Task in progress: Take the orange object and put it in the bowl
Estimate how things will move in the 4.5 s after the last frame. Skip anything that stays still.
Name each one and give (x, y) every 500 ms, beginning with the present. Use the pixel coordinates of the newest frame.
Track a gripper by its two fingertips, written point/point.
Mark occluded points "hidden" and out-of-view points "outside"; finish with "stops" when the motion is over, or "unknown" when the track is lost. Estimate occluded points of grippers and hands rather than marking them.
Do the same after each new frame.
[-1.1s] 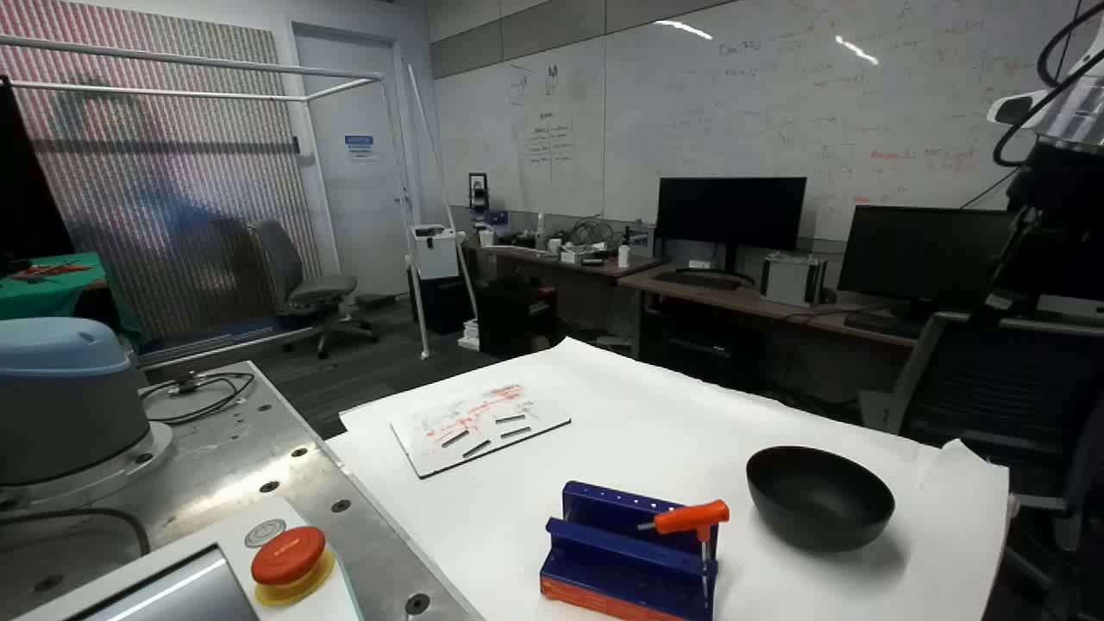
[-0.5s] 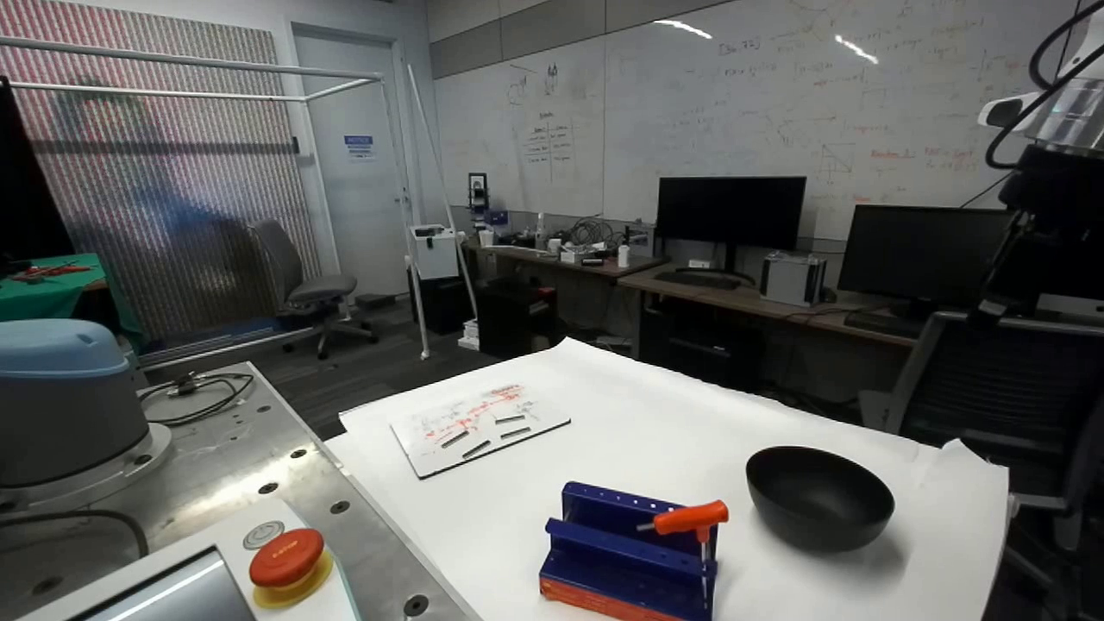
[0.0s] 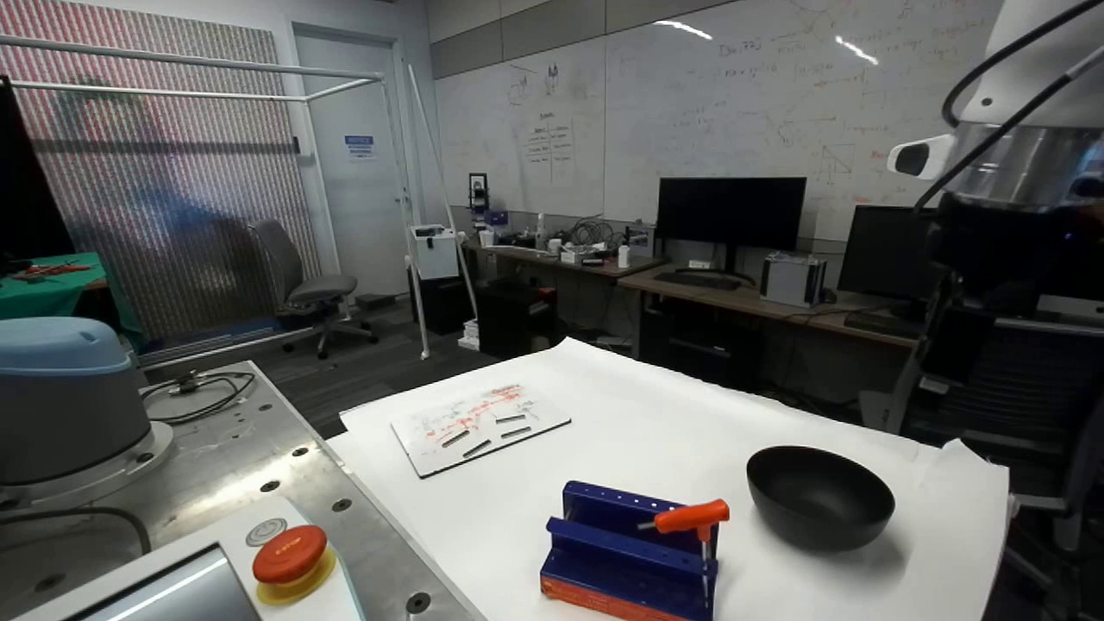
orange T-handle hex key: (695, 524) (695, 524) (695, 524) (694, 526) (688, 517) (714, 448) (751, 359) (801, 409) (779, 479) (740, 509)
gripper: (924, 363)/(919, 409) (824, 423)/(817, 489) (713, 447)/(728, 520) (692, 496)/(714, 547) (708, 514)/(716, 530) (708, 453)/(716, 468) (769, 343)/(774, 357) (836, 409)/(837, 422) (834, 467)/(833, 489) (799, 396)/(792, 435)

